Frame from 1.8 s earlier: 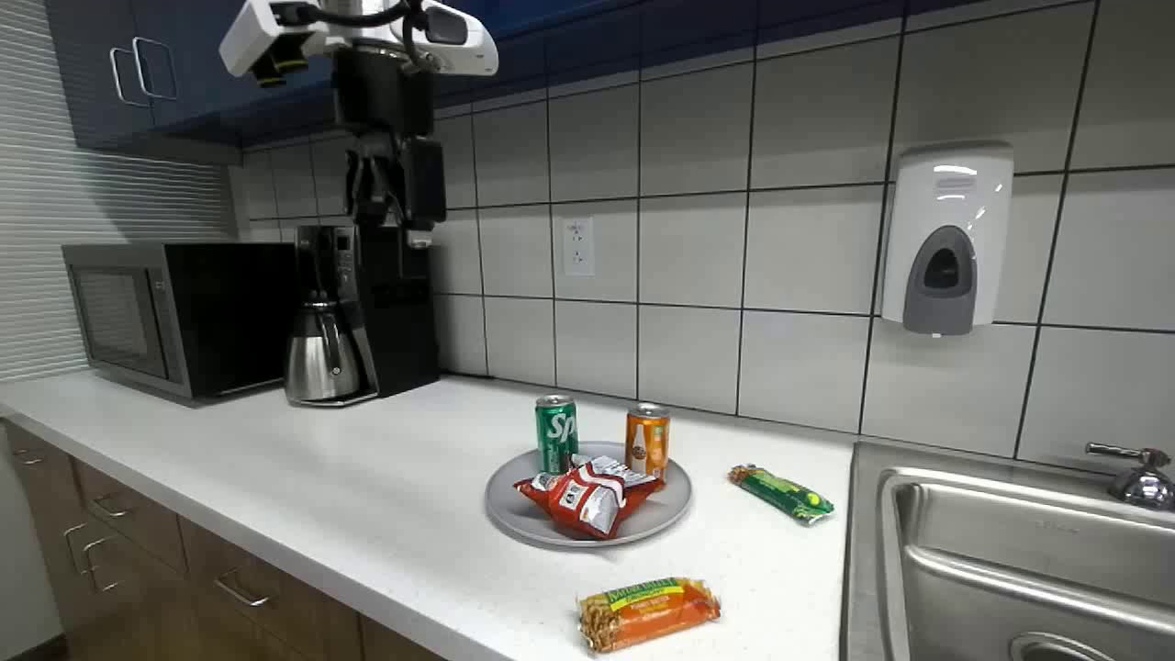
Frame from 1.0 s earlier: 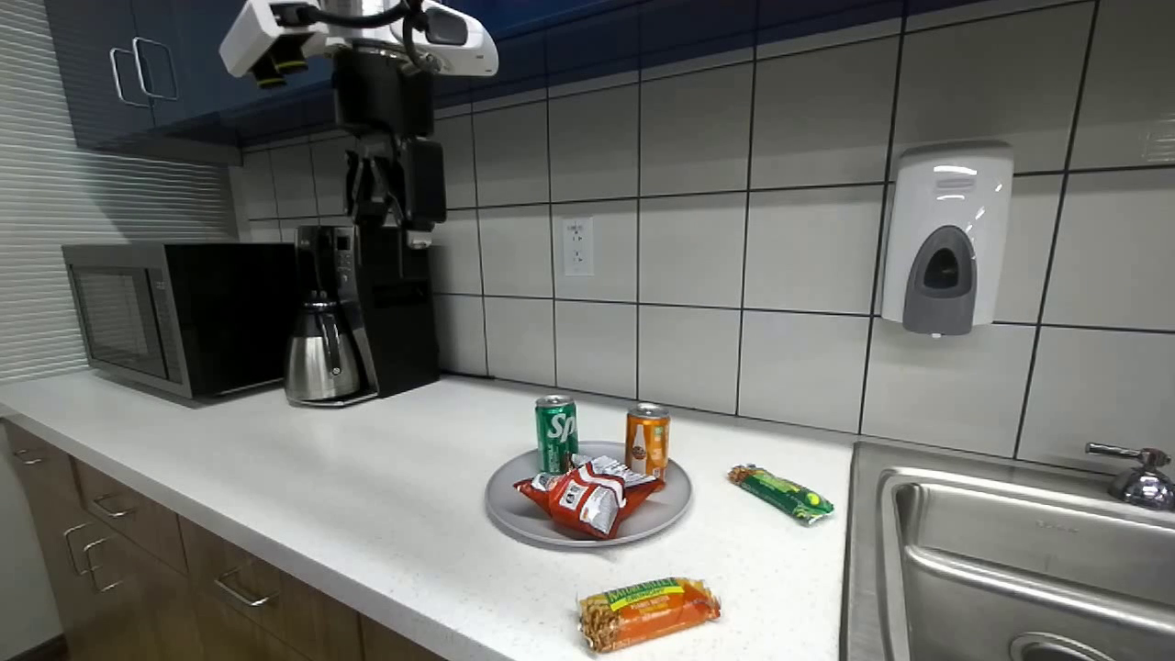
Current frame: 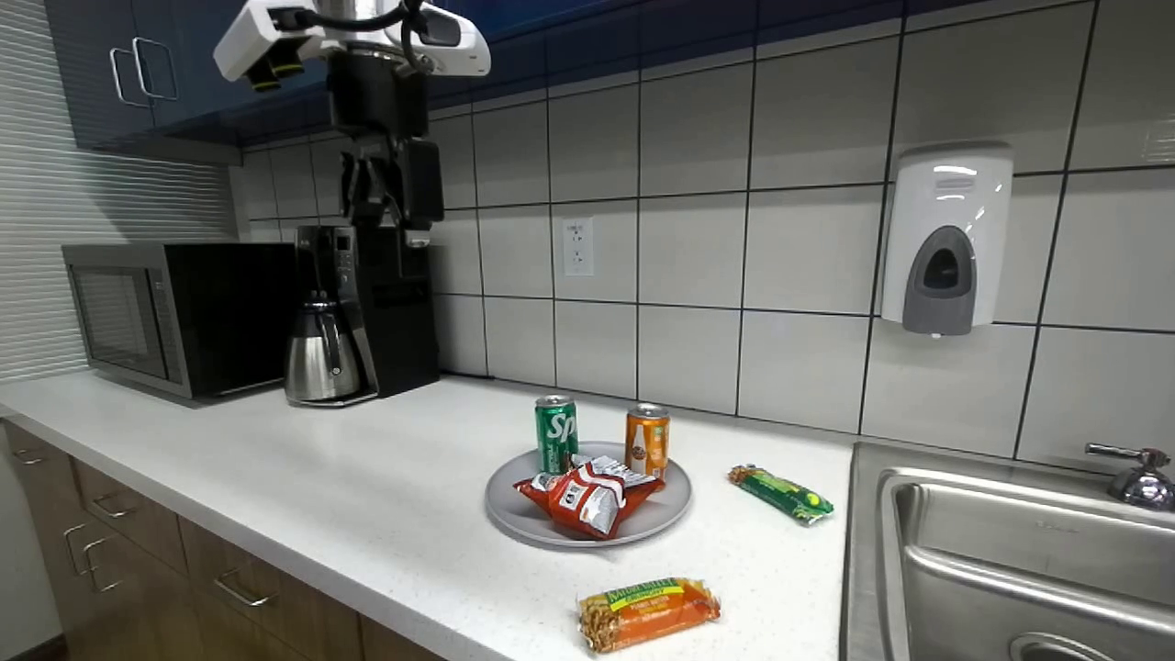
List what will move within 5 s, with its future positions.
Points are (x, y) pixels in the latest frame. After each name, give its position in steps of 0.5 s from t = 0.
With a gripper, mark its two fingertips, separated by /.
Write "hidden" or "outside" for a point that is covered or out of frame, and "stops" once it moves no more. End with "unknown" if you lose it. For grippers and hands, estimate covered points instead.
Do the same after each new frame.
gripper: (419, 273)/(373, 265) (429, 291)/(379, 289) (468, 326)/(415, 324) (488, 338)/(436, 335) (502, 348)/(452, 344) (519, 368)/(472, 363) (539, 383)/(494, 377) (559, 392)/(516, 386) (572, 404)/(529, 398) (577, 415)/(534, 408) (578, 422)/(540, 416)

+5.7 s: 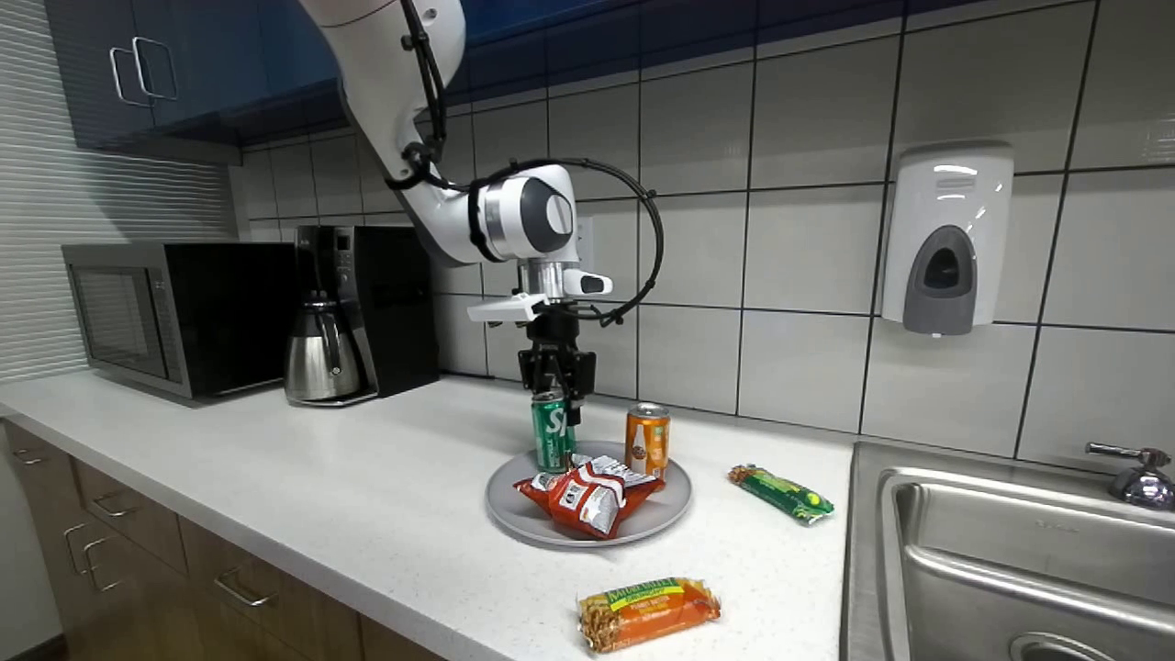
green Sprite can: (551, 432) (533, 421) (516, 411) (499, 402) (500, 407) stops
gripper: (574, 425)/(546, 420) (560, 405)/(533, 402) (533, 396)/(506, 393) (517, 393)/(491, 390) (517, 404)/(491, 400) (527, 397)/(490, 392) (533, 381)/(494, 377) (545, 357)/(505, 354) (548, 339)/(506, 336) (556, 334)/(513, 332) (587, 332)/(539, 329)

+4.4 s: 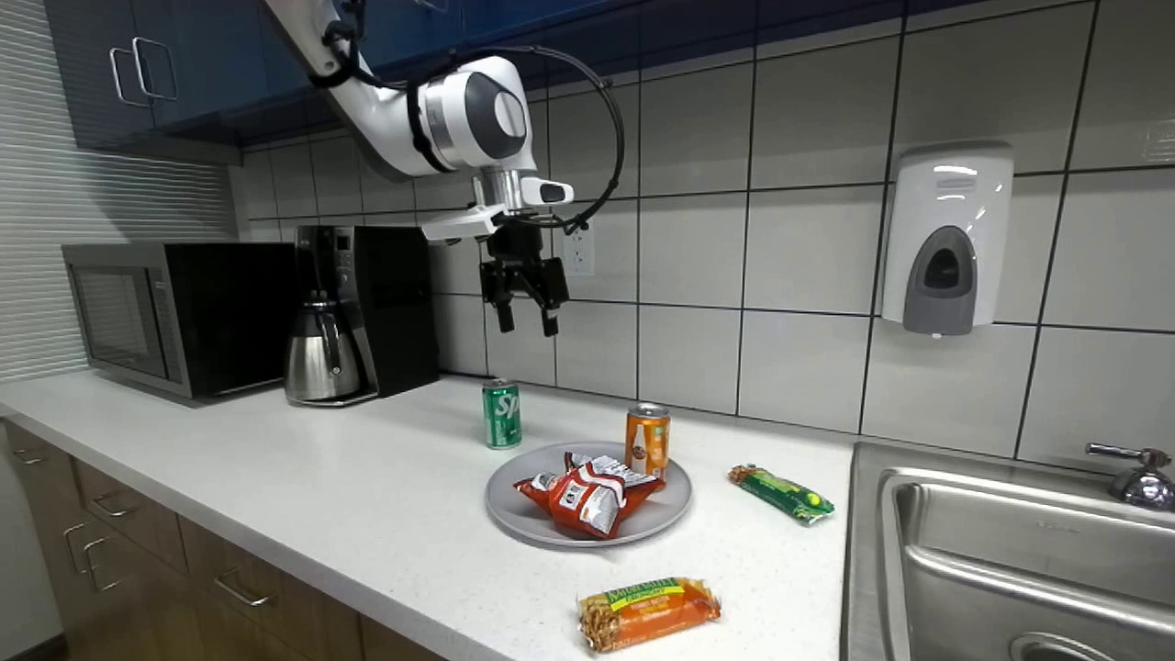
gripper: (552, 335)/(509, 332) (579, 331)/(532, 329) (617, 337)/(565, 334) (648, 340)/(592, 338) (675, 349)/(614, 347) (696, 373)/(632, 369) (692, 381)/(628, 376) (688, 394)/(625, 388) (684, 407)/(622, 400) (683, 423)/(622, 417) (683, 432)/(621, 425)

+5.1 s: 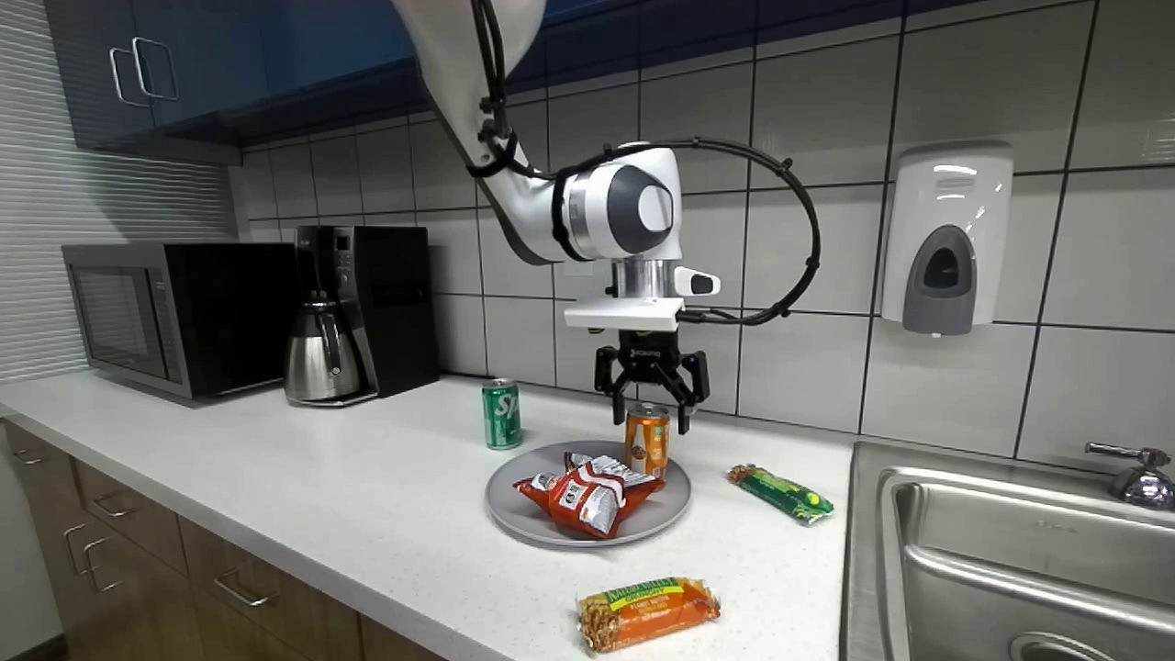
orange soda can: (646, 444) (650, 446) (650, 444) (654, 426) (655, 409) (659, 397) (666, 402) (671, 408) (677, 415) stops
gripper: (683, 434)/(622, 426) (674, 441)/(633, 435) (675, 437)/(634, 432) (677, 418)/(637, 414) (677, 399)/(638, 395) (682, 387)/(644, 384) (687, 394)/(650, 391) (692, 404)/(655, 401) (701, 410)/(664, 406) (710, 406)/(661, 402) (717, 392)/(663, 388)

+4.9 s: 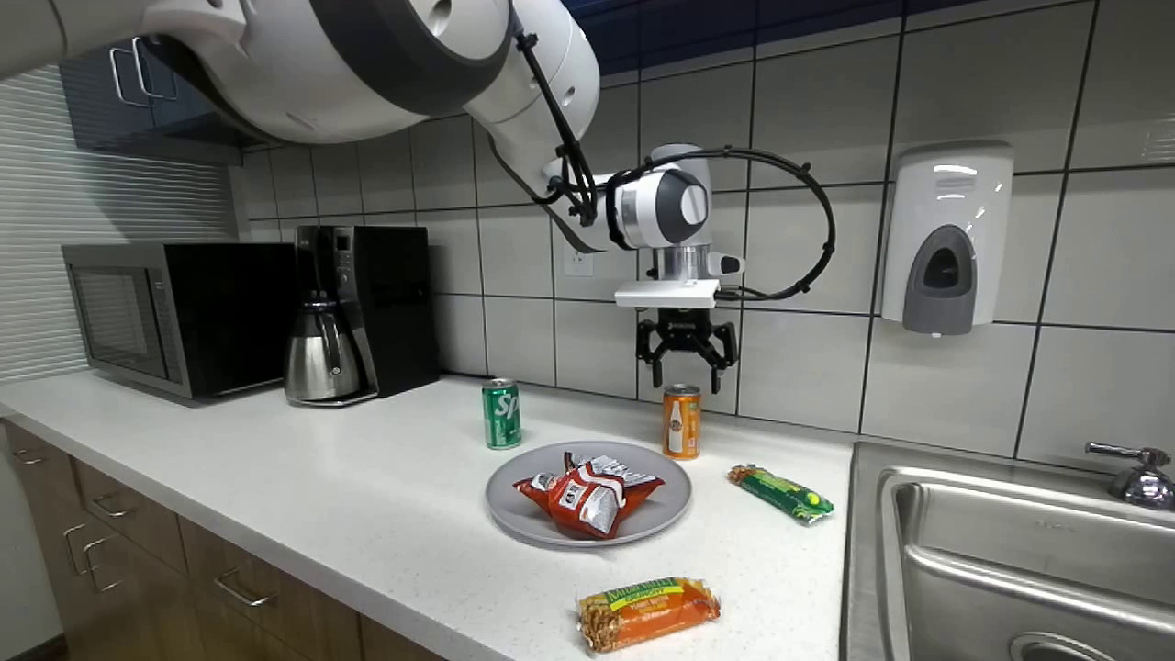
gripper: (716, 394)/(661, 390) (727, 387)/(672, 383) (745, 373)/(687, 369) (741, 367)/(682, 363) (722, 375)/(660, 370) (684, 408)/(618, 400) (640, 430)/(573, 419) (619, 447)/(551, 433) (618, 450)/(550, 437) stops

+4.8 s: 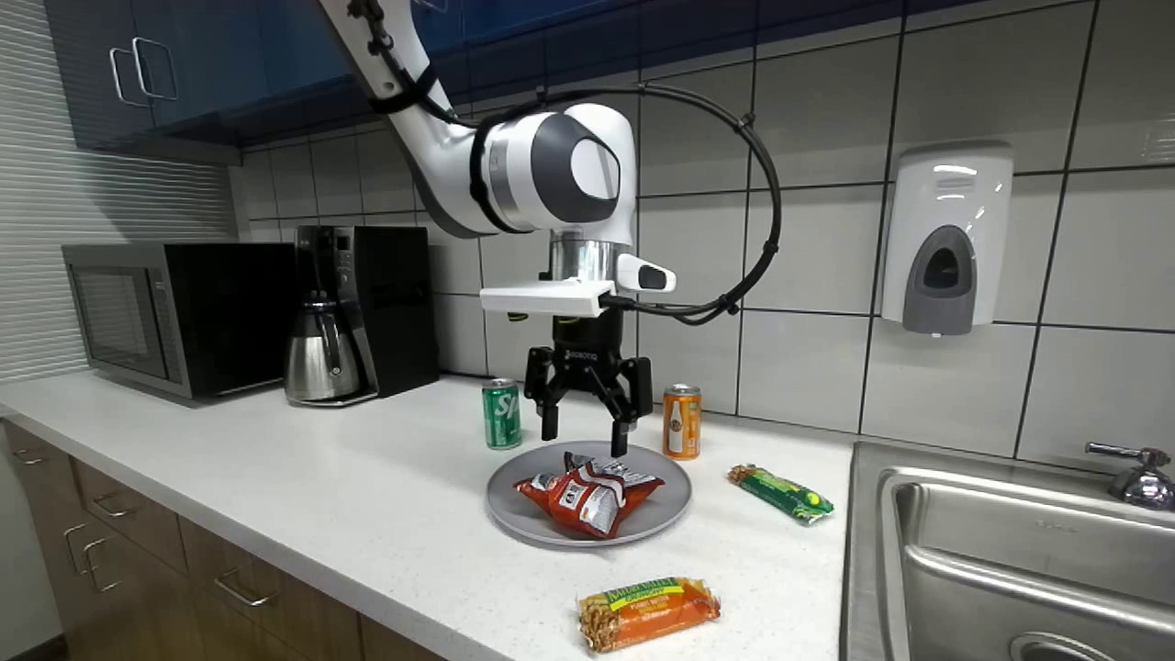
red chip bag: (589, 496) (589, 496) (589, 496) (589, 497) (588, 497) (586, 495) (578, 487) (557, 467) (527, 449) (485, 445) (441, 440)
gripper: (617, 455)/(551, 441) (607, 459)/(541, 445) (606, 467)/(541, 454) (614, 474)/(550, 460) (604, 478)/(568, 470) (587, 474)/(586, 474) (583, 469)/(583, 469) (563, 448)/(562, 448) (532, 429)/(532, 429) (491, 424)/(490, 424) (448, 420)/(447, 420)

